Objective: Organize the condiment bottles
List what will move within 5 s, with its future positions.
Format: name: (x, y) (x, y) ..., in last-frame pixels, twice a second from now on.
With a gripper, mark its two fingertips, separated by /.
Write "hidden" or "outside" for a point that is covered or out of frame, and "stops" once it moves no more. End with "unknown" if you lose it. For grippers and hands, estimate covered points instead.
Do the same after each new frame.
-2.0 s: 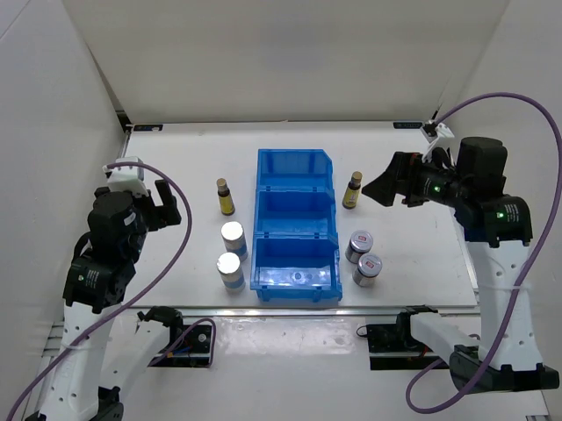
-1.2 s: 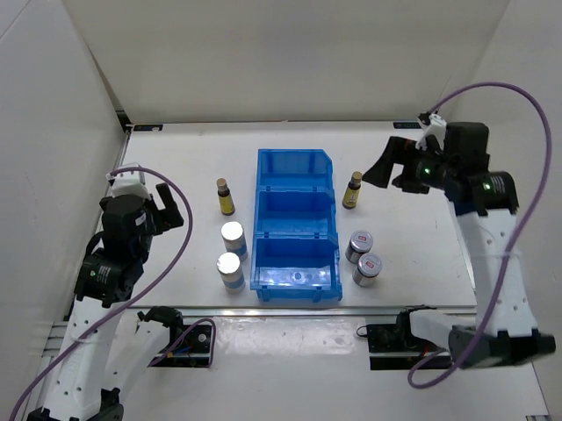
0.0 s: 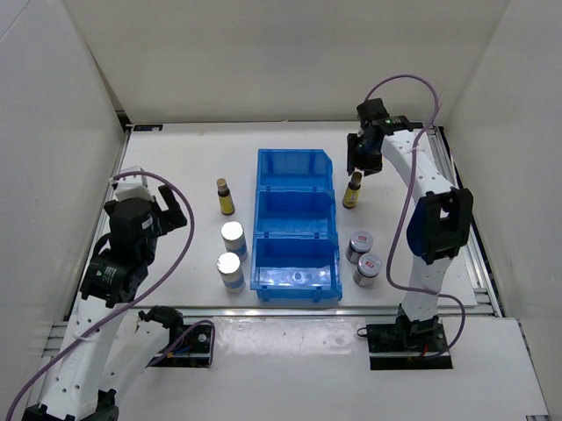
small yellow-label bottle: (352, 190) (352, 190) (353, 190) (343, 171) (327, 165) (315, 170) stops
robot's left gripper: (143, 213)/(177, 203) (144, 213)/(177, 204) (143, 213)/(177, 204) (143, 213)/(177, 204) (143, 213)/(176, 204) (143, 213)/(177, 204) (144, 214)/(178, 205) (144, 214)/(178, 206) (168, 213)/(201, 210) (205, 194)/(234, 191) (212, 186)/(236, 183)
robot's right gripper: (350, 174)/(365, 174) (353, 175)/(362, 175) (355, 174)/(363, 175) (355, 154)/(363, 155) (326, 146)/(335, 146) (312, 156)/(320, 155) (313, 163)/(321, 161) (313, 159)/(328, 157) (374, 147)/(406, 150) (375, 186)/(407, 187) (380, 191)/(412, 191)

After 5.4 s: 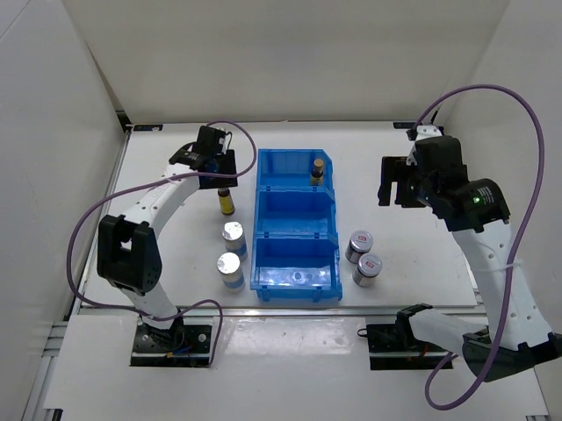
small yellow-label bottle: (225, 196) (225, 196) (230, 158) (260, 160) (280, 169) (281, 172) stops
robot's left gripper: (213, 186)/(233, 185) (218, 184)/(228, 184) (218, 158)/(228, 158) (263, 129)/(274, 131) (277, 159)/(287, 161) (279, 163)/(288, 165) (275, 165)/(285, 166) (266, 167)/(291, 170) (238, 134)/(271, 136) (180, 191)/(215, 193) (173, 197)/(208, 198)
robot's right gripper: (380, 193)/(413, 192) (381, 197)/(414, 196) (382, 197)/(414, 197) (382, 198)/(415, 197) (383, 200)/(416, 199) (382, 201)/(416, 200) (382, 201)/(417, 200) (380, 201)/(417, 202) (361, 218)/(395, 222) (348, 239)/(377, 245) (349, 242)/(370, 246)

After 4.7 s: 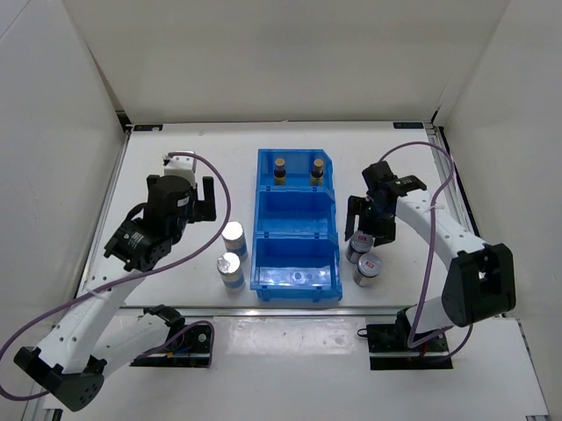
dark jar with white lid: (358, 246) (349, 234) (338, 219) (327, 213) (322, 217) (318, 220) stops
dark jar with white lid: (367, 269) (367, 269) (367, 269) (367, 269) (367, 269) (367, 269) (367, 269) (368, 267) (371, 246) (323, 196) (308, 205)
robot's left gripper: (175, 197)/(210, 199) (173, 197)/(208, 198) (174, 198)/(208, 199) (173, 205)/(207, 206) (172, 209)/(206, 210) (169, 208)/(203, 207) stops
robot's right gripper: (347, 239)/(373, 244) (350, 242)/(371, 246) (337, 204)/(360, 205) (314, 214)/(335, 214) (306, 217)/(330, 217) (315, 191)/(346, 192) (351, 236)/(381, 245) (357, 265)/(382, 274) (368, 243)/(390, 252) (310, 196)/(333, 195) (274, 214)/(294, 210)

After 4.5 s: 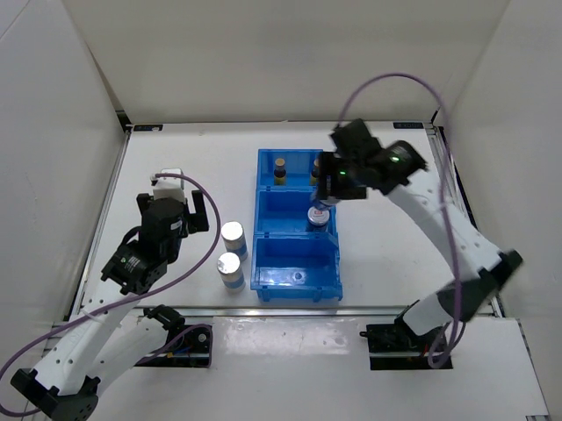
dark jar with white lid: (325, 196) (309, 204) (293, 212) (282, 218) stops
white shaker with silver lid: (234, 241) (234, 241) (234, 241) (234, 241) (234, 241) (234, 241) (234, 240) (232, 228) (281, 215) (302, 240) (320, 261)
robot's left gripper: (166, 209)/(200, 207) (166, 209)/(200, 207) (165, 209)/(200, 207) (165, 209)/(199, 207) (186, 211)/(218, 214) (214, 219)/(243, 226) (219, 226)/(245, 233) (216, 209)/(238, 214) (265, 200)/(284, 212) (304, 239)/(322, 253) (315, 246)/(333, 260)
robot's right gripper: (318, 196)/(341, 196) (274, 214)/(294, 209) (273, 218)/(293, 214) (270, 215)/(296, 211) (315, 192)/(349, 187) (356, 225)/(392, 219) (361, 228)/(397, 221) (363, 228)/(400, 221) (377, 230)/(416, 227) (388, 216)/(429, 215) (398, 215)/(440, 215)

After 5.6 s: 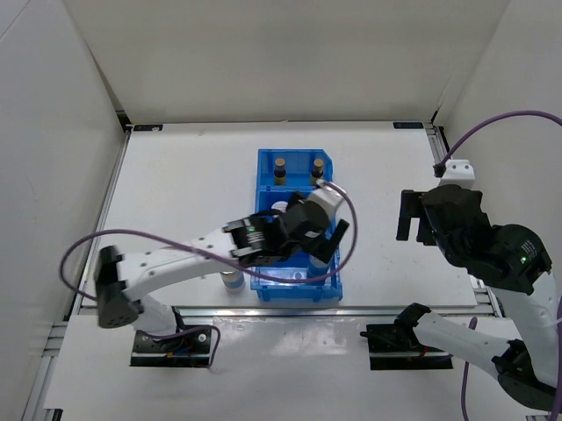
white shaker with silver lid: (231, 272) (231, 272) (231, 272) (232, 267) (240, 236) (269, 246) (278, 261) stops
robot's left gripper: (305, 221)/(333, 241) (212, 236)/(247, 237) (208, 253)/(241, 252) (220, 258)/(242, 258) (226, 212)/(250, 214) (263, 226)/(285, 233) (271, 244)/(291, 250) (274, 243)/(297, 251) (266, 206)/(298, 219) (161, 201)/(199, 202) (162, 213)/(197, 213)
robot's right gripper: (403, 219)/(445, 220) (400, 225)/(442, 224) (401, 227)/(443, 226) (402, 228)/(443, 227) (402, 229)/(444, 227) (402, 230)/(444, 228) (402, 230)/(444, 228) (403, 231)/(445, 229) (400, 232)/(442, 230) (397, 237)/(437, 232) (393, 238)/(432, 232)

